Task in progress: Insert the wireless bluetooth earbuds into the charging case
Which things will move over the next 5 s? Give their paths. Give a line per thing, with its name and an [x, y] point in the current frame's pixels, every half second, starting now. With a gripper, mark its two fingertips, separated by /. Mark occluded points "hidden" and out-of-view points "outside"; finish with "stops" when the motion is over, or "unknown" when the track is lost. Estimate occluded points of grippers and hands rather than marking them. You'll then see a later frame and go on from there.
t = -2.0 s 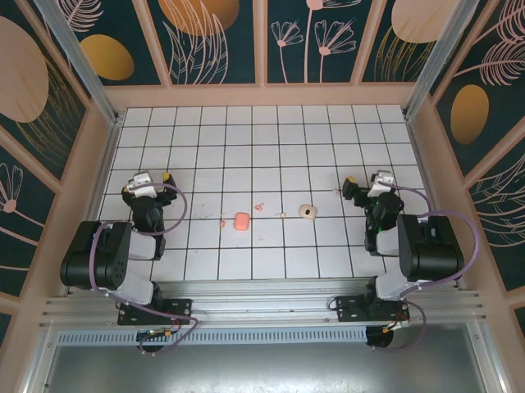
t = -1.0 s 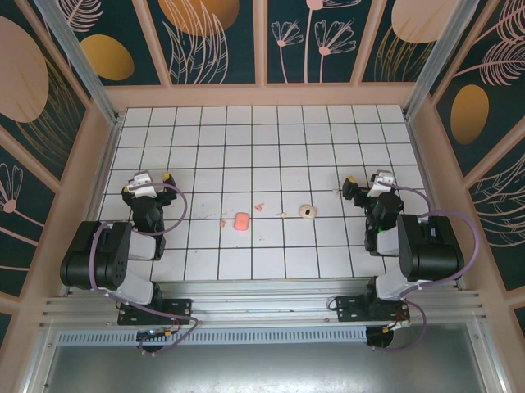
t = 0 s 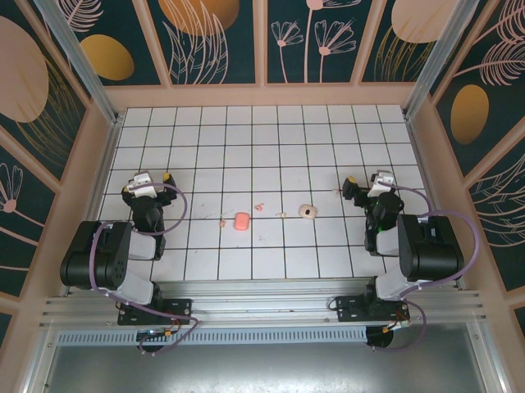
beige charging case: [308, 212] [308, 212] [308, 212] [308, 212] [308, 212] [308, 212] [308, 212] hidden [252, 154] [231, 162] [228, 163]
robot's left gripper: [134, 183]/[163, 175] [134, 182]/[163, 174] [144, 165]/[168, 160] [174, 177]/[195, 175] [180, 188]/[201, 186] [181, 188]/[201, 187] [184, 191]/[201, 190] [200, 175]/[213, 177] [223, 162]/[232, 173] [225, 160]/[235, 172] [226, 160]/[234, 169]
robot's right gripper: [352, 177]/[379, 180] [352, 176]/[379, 179] [358, 146]/[384, 155] [317, 185]/[343, 195] [299, 204]/[322, 212] [298, 208]/[317, 214] [300, 212]/[315, 216] [287, 175]/[299, 182] [250, 151]/[257, 158] [229, 161]/[235, 166] [225, 161]/[230, 166]

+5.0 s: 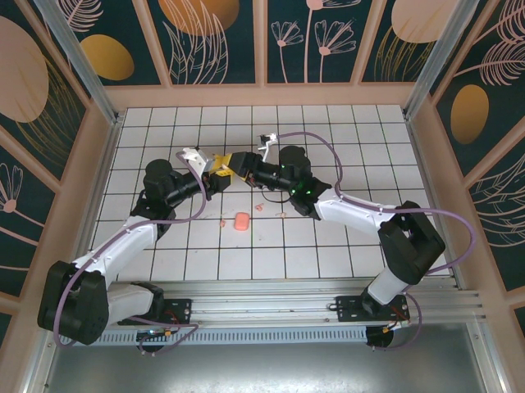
beige charging case: [228, 163] [229, 162] [237, 161] [244, 169] [246, 174] [251, 177] [248, 186] [242, 185] stops
robot's left gripper: [226, 160]/[234, 169] [229, 163]/[233, 168] [239, 163]/[240, 168] [246, 173]/[247, 178] [247, 176]/[248, 182] [243, 170]/[247, 189] [242, 178]/[245, 196] [243, 182]/[245, 194] stops
robot's right gripper: [225, 161]/[230, 166] [225, 160]/[234, 166] [265, 157]/[274, 147] [252, 173]/[254, 158] [251, 179]/[251, 173] [262, 180]/[263, 175] [254, 190]/[254, 185] [248, 189]/[248, 184] [250, 188]/[250, 183] [249, 189]/[249, 183] [249, 191]/[249, 177]

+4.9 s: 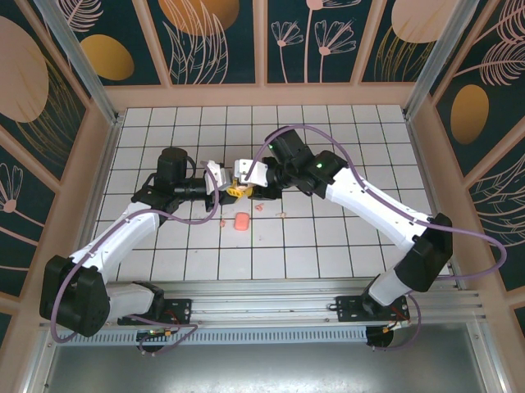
robot's right gripper: [248, 191]/[249, 177] [251, 186]/[252, 172] [252, 178]/[254, 164] [258, 174]/[261, 161] [262, 169]/[266, 156] [255, 183]/[256, 169] [254, 185]/[254, 173] [256, 182]/[256, 178] stops

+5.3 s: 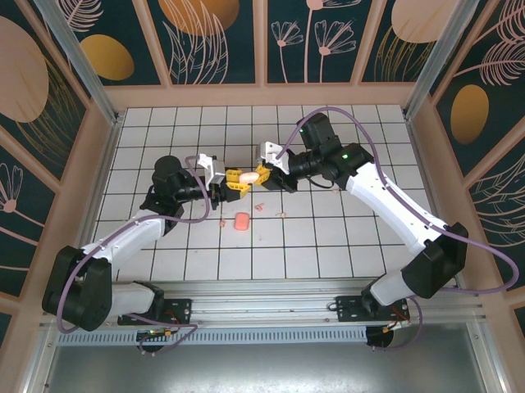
robot's right gripper: [256, 182]/[256, 178] [255, 185]/[255, 175] [256, 178]/[257, 168] [257, 174]/[259, 164] [266, 168]/[270, 156] [301, 160]/[310, 160] [326, 176]/[336, 179] [327, 181]/[337, 183] [327, 184]/[337, 186] [328, 193]/[338, 195] [334, 186]/[344, 188]

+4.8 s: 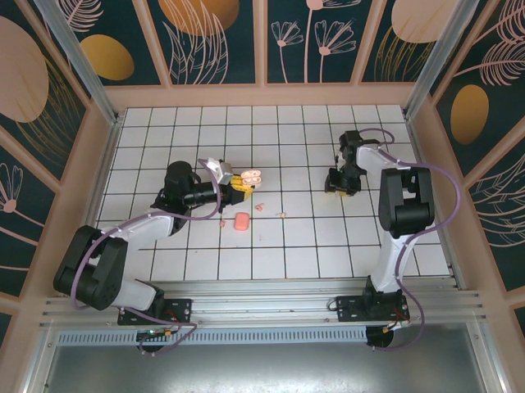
beige charging case: [251, 178] [251, 178] [251, 178] [251, 178] [250, 178] [252, 170] [251, 166] stops
robot's left gripper: [250, 184]/[252, 188] [250, 184]/[252, 188] [250, 185]/[252, 189] [250, 185]/[251, 188] [250, 184]/[251, 188] [251, 176]/[253, 180] [251, 172]/[253, 176] stops
robot's right gripper: [330, 192]/[340, 194] [330, 185]/[340, 186] [331, 190]/[340, 191] [332, 191]/[340, 191] [332, 191]/[338, 192] [307, 157]/[313, 158] [276, 146]/[281, 146] [260, 154]/[266, 153] [258, 158]/[263, 156] [255, 159]/[261, 157] [253, 165]/[263, 161]

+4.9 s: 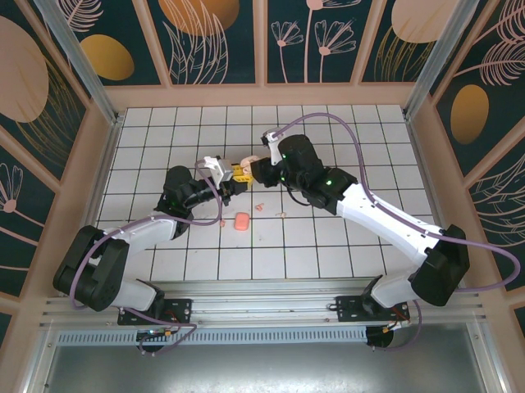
robot's right gripper: [254, 165]/[262, 162] [262, 152]/[276, 148] [261, 152]/[270, 151] [259, 158]/[267, 158] [260, 159]/[266, 159] [256, 159]/[264, 160] [257, 159]/[263, 160] [260, 161]/[265, 161] stops

